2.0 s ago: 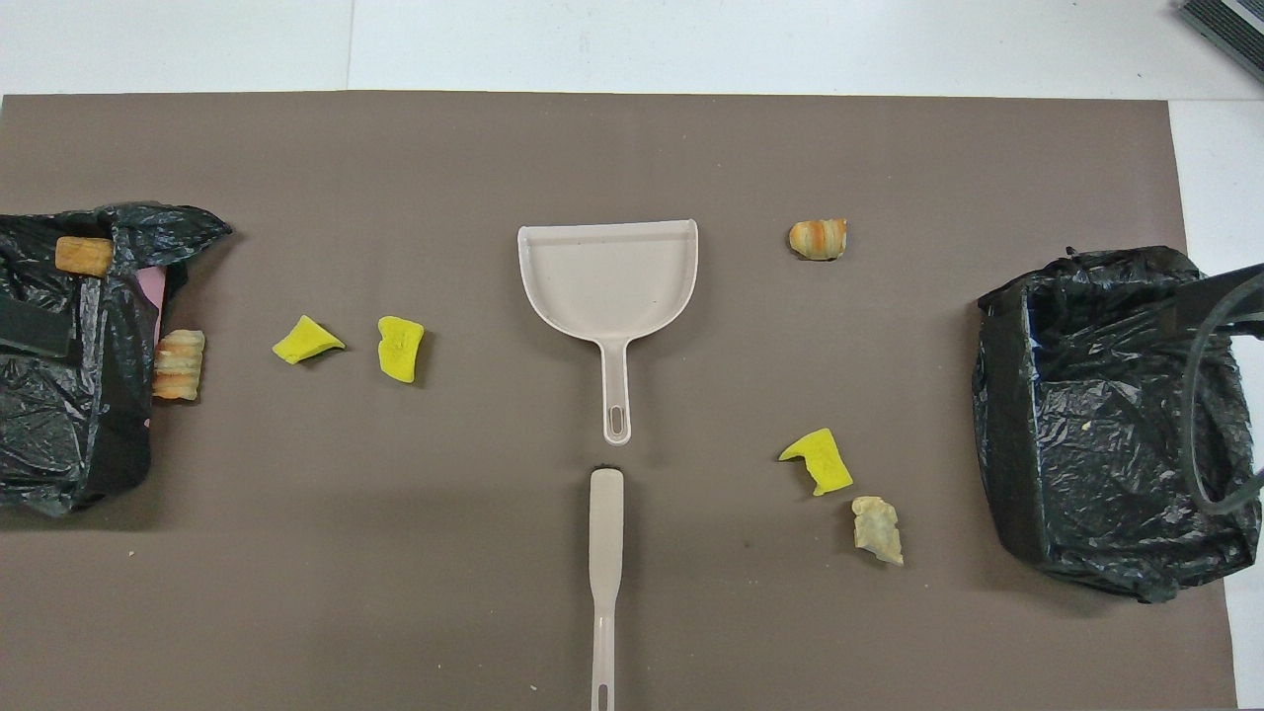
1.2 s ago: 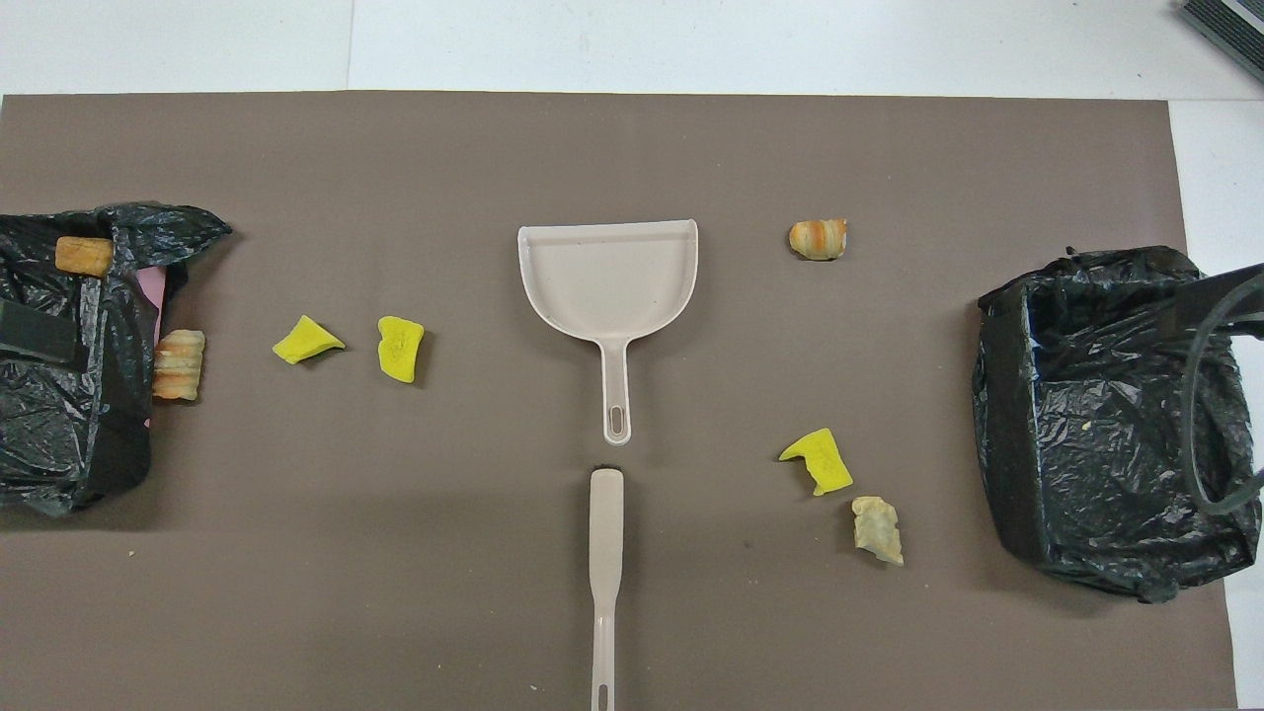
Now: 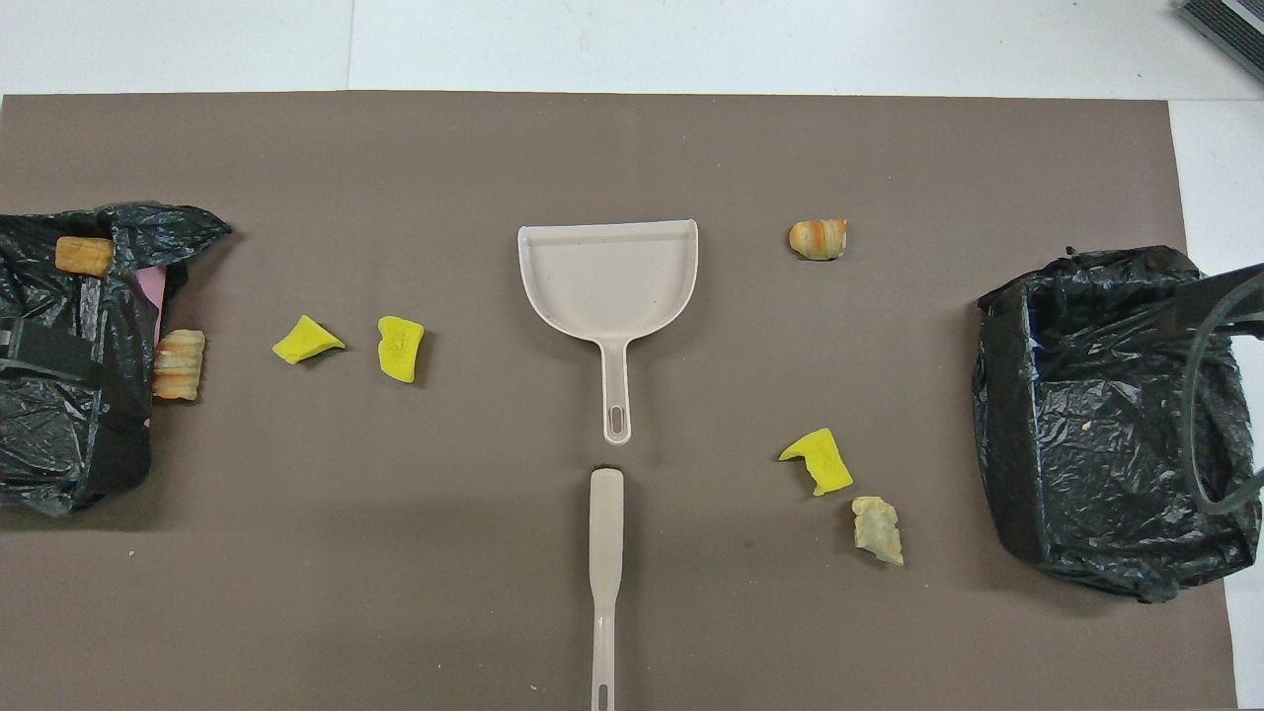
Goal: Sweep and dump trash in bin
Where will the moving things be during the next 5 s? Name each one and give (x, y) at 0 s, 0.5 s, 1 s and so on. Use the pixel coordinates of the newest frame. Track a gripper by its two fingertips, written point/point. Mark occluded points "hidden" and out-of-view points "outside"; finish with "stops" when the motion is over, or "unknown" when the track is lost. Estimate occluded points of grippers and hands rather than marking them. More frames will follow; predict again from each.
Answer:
beige hand brush: (604, 585) (604, 585) (604, 585) (604, 585) (604, 585) (604, 585) (604, 585) (603, 585) (569, 566) (512, 534) (457, 521)
robot's left gripper: (86, 376)/outside (111, 392)/outside (224, 394)/(126, 390) (353, 430)/(268, 416) (529, 515)/(448, 498) (631, 632)/(555, 614) (649, 661)/(573, 647) (629, 649)/(583, 645) (588, 624)/(568, 625) (526, 586)/(506, 587) (451, 580)/(430, 574)
robot's right gripper: outside/(1170, 328) outside/(1171, 331) (1257, 337)/(1135, 324) (1010, 286)/(907, 274) (794, 292)/(710, 279) (678, 315)/(602, 312) (653, 337)/(582, 347) (652, 350)/(584, 361) (649, 361)/(586, 372) (637, 375)/(613, 382) (660, 366)/(636, 377)

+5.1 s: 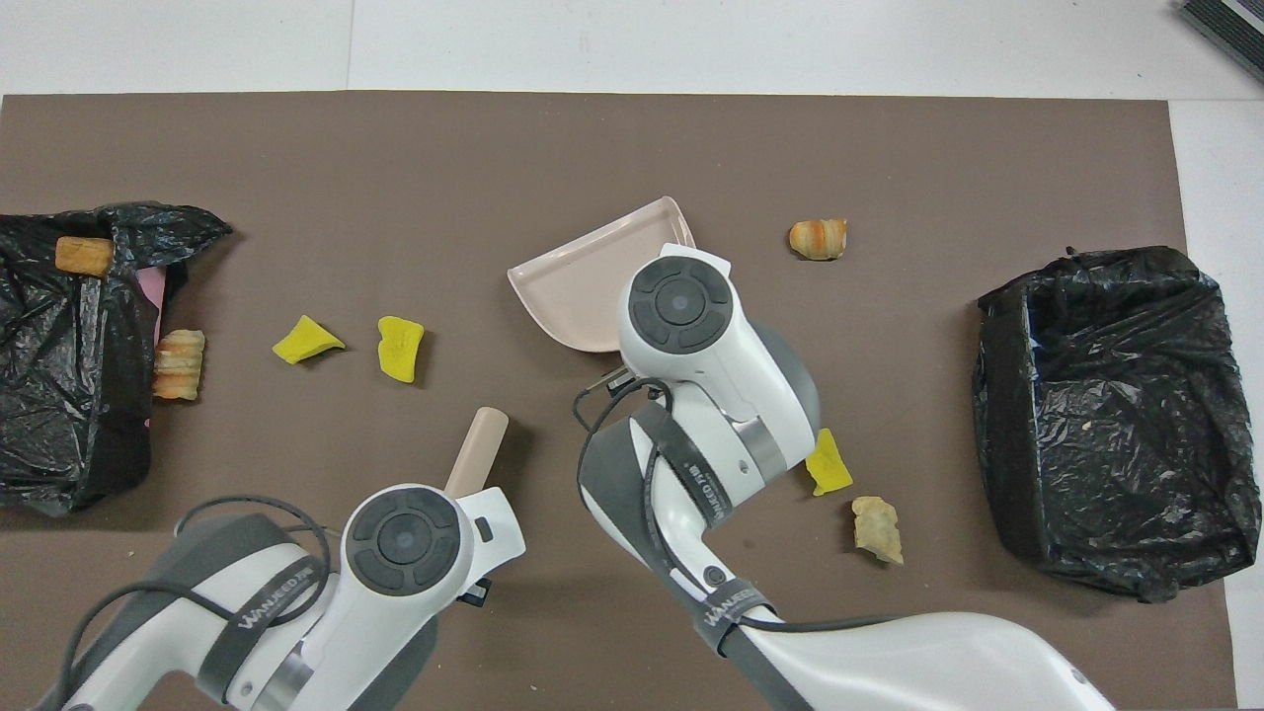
beige dustpan: (626, 296) (661, 319) (660, 357) (657, 374) (656, 383) stops
beige hand brush: (446, 519) (357, 462) (244, 411) (203, 415) (186, 436) (229, 431) (230, 404) (167, 380) (231, 370) (333, 384) (466, 426)
yellow sponge wedge: (306, 340) (306, 340) (306, 340) (306, 340) (306, 340) (317, 337) (327, 336) (330, 336) (335, 336) (422, 338) (549, 360)
yellow sponge chunk: (401, 348) (401, 348) (401, 348) (401, 348) (401, 348) (401, 348) (401, 348) (401, 348) (404, 348) (462, 352) (529, 354)
ridged pastry piece: (178, 365) (178, 365) (178, 365) (179, 365) (181, 365) (228, 348) (271, 331) (282, 326) (288, 327) (385, 340) (517, 374)
robot's left gripper: (437, 578)/(416, 570) (354, 519)/(331, 513) (253, 462)/(229, 462) (162, 469)/(137, 470) (172, 504)/(147, 507) (252, 481)/(229, 484) (276, 449)/(253, 452) (180, 436)/(156, 439) (238, 423)/(218, 421) (334, 436)/(314, 433) (472, 478)/(452, 476)
robot's right gripper: (678, 361)/(656, 373) (748, 335)/(738, 360) (745, 341)/(744, 368) (744, 352)/(746, 378) (739, 359)/(741, 385) (740, 362)/(742, 388) stops

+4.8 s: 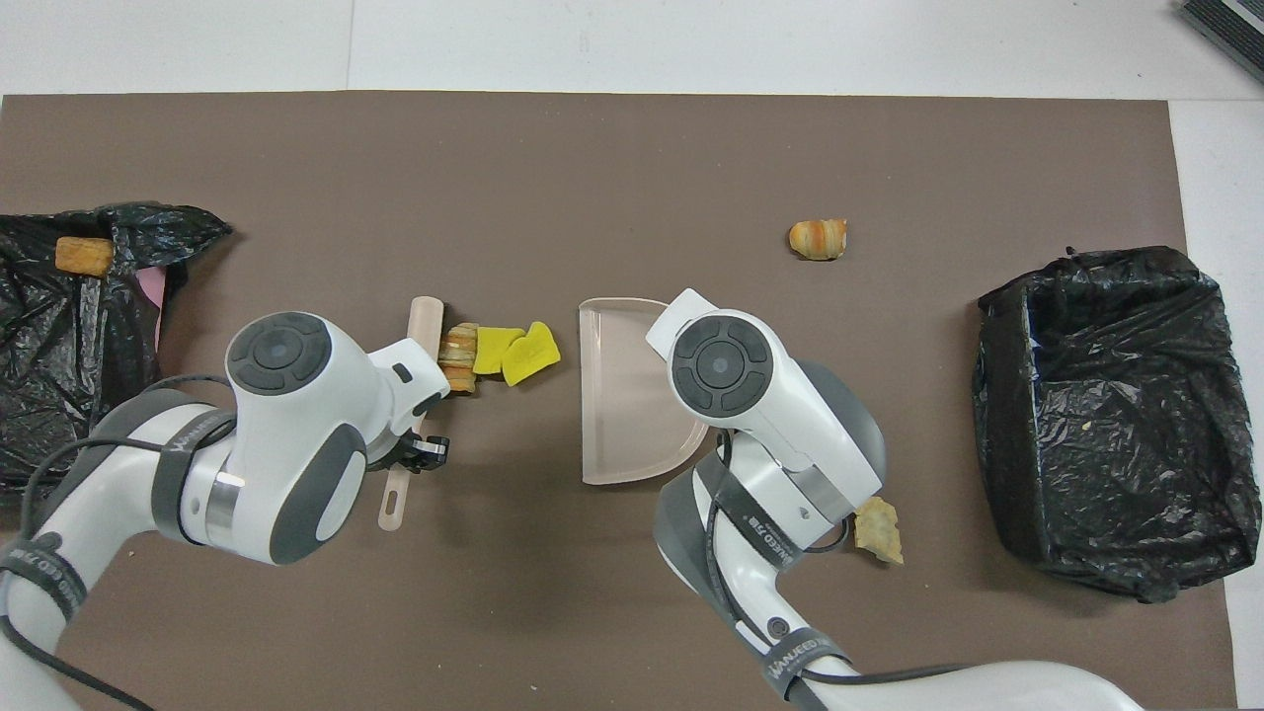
beige dustpan: (658, 389) (658, 389) (658, 389) (666, 377) (746, 323) (902, 296) (1075, 336) (1162, 399) (1215, 428) (1246, 437) (1262, 435)
beige hand brush: (411, 409) (546, 450) (552, 444) (484, 439) (536, 528) (564, 555) stops
yellow sponge wedge: (496, 350) (624, 376) (669, 392) (677, 381) (756, 334) (913, 314) (1086, 351) (1181, 405) (1226, 433) (1168, 458) (1137, 476)
yellow sponge chunk: (529, 354) hidden (677, 365) (686, 350) (770, 297) (930, 274) (1101, 307) (1193, 358) (1235, 380) (1209, 397) (1166, 412)
ridged pastry piece: (458, 357) (602, 399) (642, 435) (646, 423) (713, 378) (865, 358) (1039, 399) (1139, 459) (1188, 488) (1121, 500) (1087, 500)
robot's left gripper: (412, 459)/(392, 457) (559, 505)/(539, 502) (575, 504)/(554, 503) (498, 481)/(477, 486) (554, 580)/(532, 583) (586, 610)/(565, 612) (581, 542)/(511, 556) (478, 415)/(406, 429) (359, 327)/(282, 342) (221, 297)/(134, 313) (152, 297)/(49, 302)
robot's right gripper: (747, 367)/(749, 393) (750, 368)/(751, 394) (750, 369)/(752, 394) (757, 364)/(757, 390) (856, 322)/(852, 351) (1044, 301)/(1037, 332) (1226, 328)/(1223, 360) outside outside outside outside

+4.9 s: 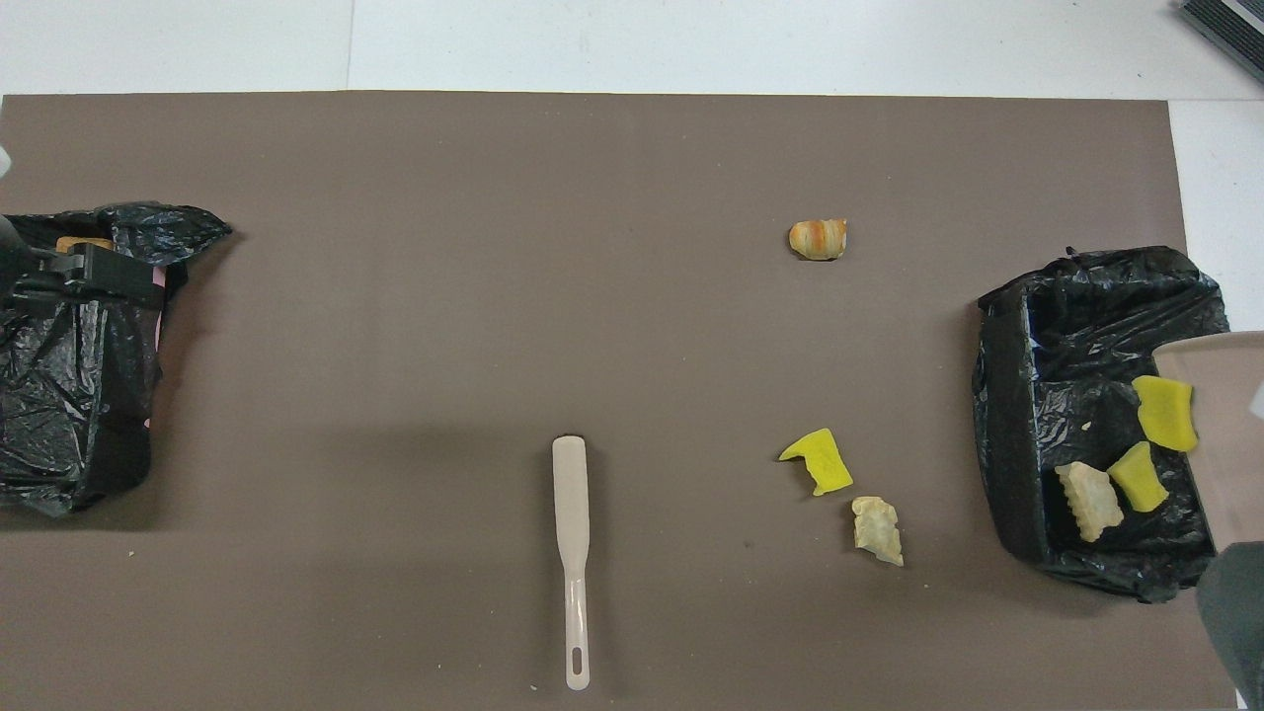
beige dustpan: (1262, 436) (1253, 416) (1163, 347) (971, 225) (791, 150) (665, 190) (596, 228) (583, 245) (572, 260) stops
robot's left gripper: (151, 295)/(48, 303) (141, 312)/(35, 310) (139, 336)/(29, 330) (119, 335)/(8, 332) stops
robot's right gripper: outside outside outside (1105, 255)/(1087, 287) (863, 231)/(834, 246) (682, 280)/(654, 283) (605, 313)/(578, 312) (581, 332)/(556, 332) (586, 327)/(558, 327) (598, 307)/(529, 307) (637, 373)/(545, 373)

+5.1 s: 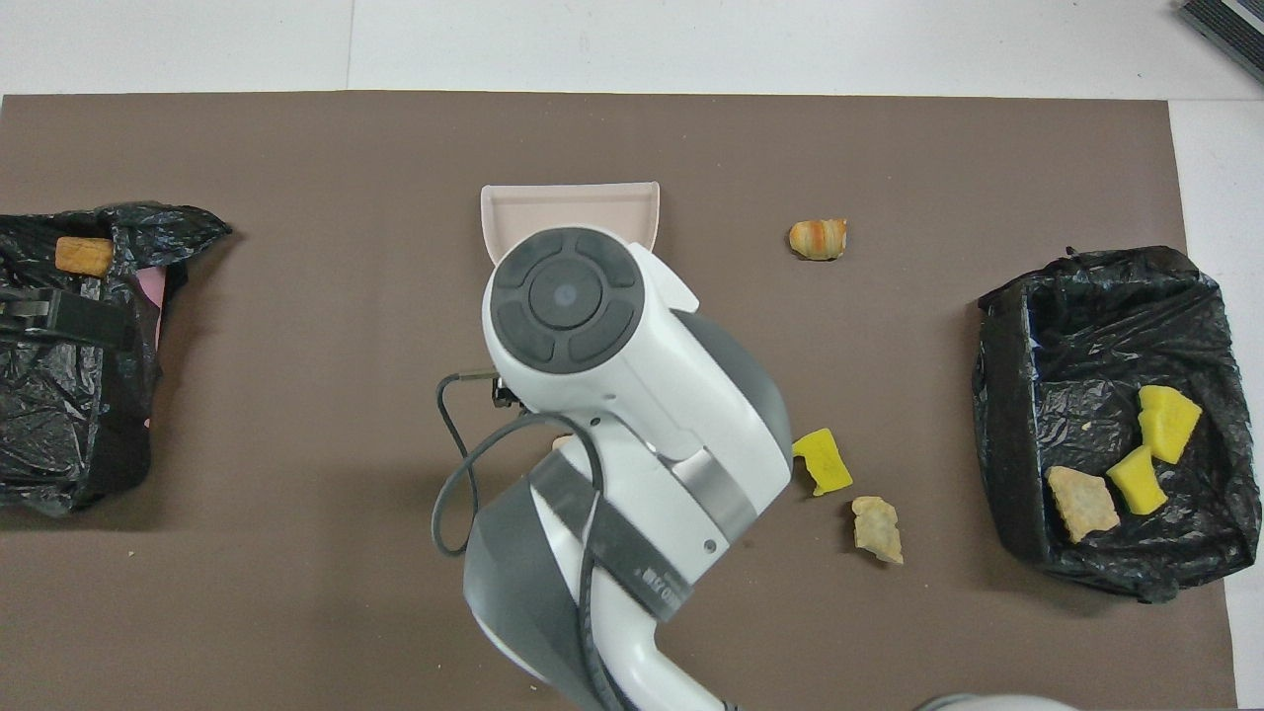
beige dustpan: (571, 261) (571, 261) (571, 261) (571, 261) (571, 261) (571, 261) (571, 261) (571, 263) (569, 263) (520, 259) (466, 261)
beige hand brush: (573, 555) (573, 555) (573, 555) (573, 555) (570, 553) (651, 568) (790, 579) (885, 616) (858, 615) (783, 540) (704, 465)
hooked yellow sponge piece: (818, 460) (818, 460) (818, 460) (818, 460) (818, 460) (818, 460) (818, 460) (818, 460) (818, 460) (748, 418) (666, 373)
pale bread chunk: (877, 529) (877, 529) (877, 529) (877, 529) (877, 529) (877, 529) (877, 529) (877, 529) (866, 513) (792, 433) (709, 351)
robot's left gripper: (121, 336)/(10, 332) (157, 326)/(47, 319) (276, 290)/(174, 285) (426, 284)/(337, 277) (557, 308)/(479, 303) (582, 314)/(507, 309) (589, 325)/(528, 322) (581, 331)/(541, 330) (573, 337)/(550, 336) (538, 329)/(514, 326) (397, 339)/(375, 324)
robot's right gripper: (634, 404)/(542, 405) (629, 556)/(544, 560) (619, 618)/(543, 621) (616, 622)/(551, 623) (583, 616)/(562, 616) (629, 641)/(607, 638) (783, 651)/(762, 640) (862, 688)/(841, 674) (842, 684)/(823, 669) (798, 594)/(779, 584) (694, 526)/(674, 519)

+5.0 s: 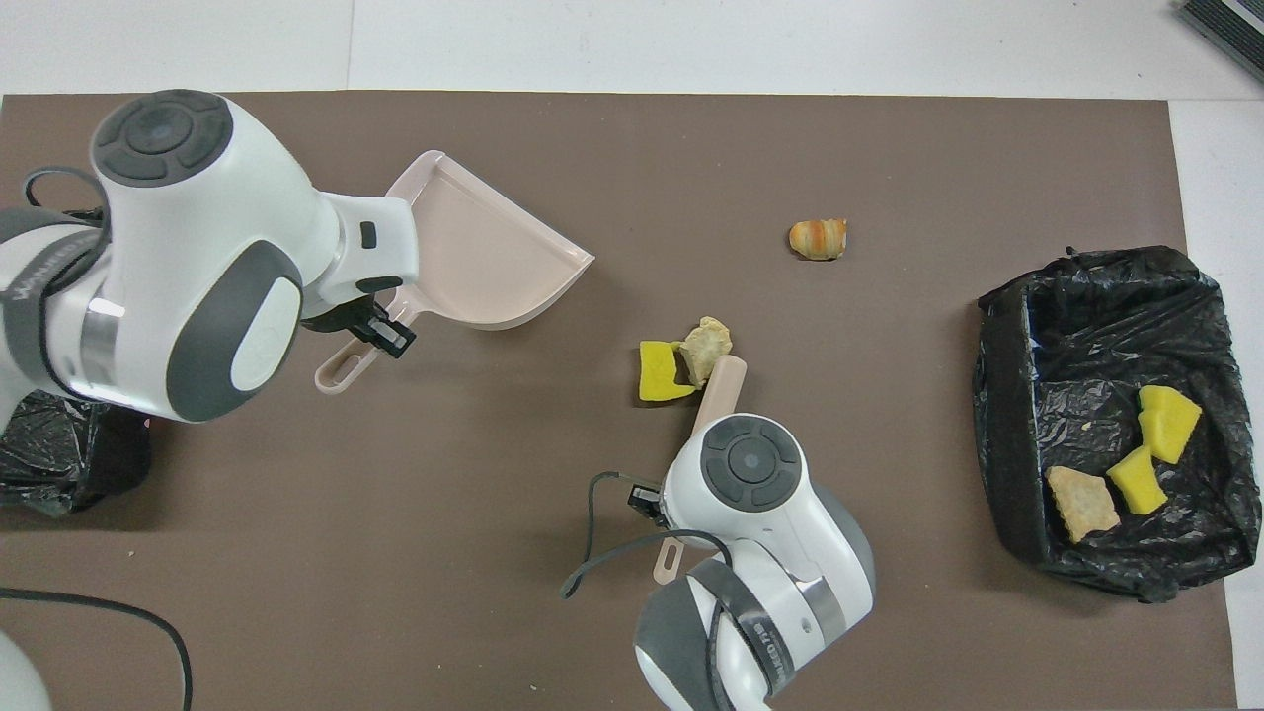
beige dustpan: (464, 263) (465, 346) (502, 383) (539, 388) (561, 392) (577, 398) (577, 400) (579, 399) (570, 389) (485, 354) (379, 312)
beige hand brush: (701, 464) (733, 398) (854, 310) (943, 247) (906, 254) (814, 298) (733, 362) (680, 413) (700, 417) (674, 465) (622, 549)
hooked yellow sponge piece: (662, 371) (636, 355) (636, 355) (637, 355) (639, 354) (633, 361) (613, 380) (591, 408) (568, 421) (478, 386) (371, 350)
pale bread chunk: (705, 350) (678, 340) (689, 350) (689, 350) (689, 350) (683, 361) (667, 391) (639, 422) (612, 428) (529, 393) (427, 359)
small striped bread roll: (818, 239) (818, 239) (818, 239) (818, 239) (802, 244) (749, 271) (673, 321) (624, 365) (604, 377) (526, 341) (429, 302)
robot's left gripper: (392, 340)/(371, 325) (347, 404)/(335, 381) (403, 427)/(395, 404) (443, 429)/(435, 406) (469, 440)/(458, 417) (488, 449)/(477, 427) (486, 455)/(476, 432) (487, 454)/(477, 432) (484, 442)/(475, 419) (388, 398)/(379, 375) (246, 357)/(239, 331)
robot's right gripper: (691, 526)/(671, 519) (755, 461)/(733, 460) (892, 364)/(870, 371) (1006, 286)/(985, 298) (960, 296)/(941, 308) (838, 337)/(821, 349) (761, 411)/(744, 422) (706, 475)/(688, 486) (749, 476)/(729, 487) (721, 529)/(699, 536) (634, 640)/(611, 642)

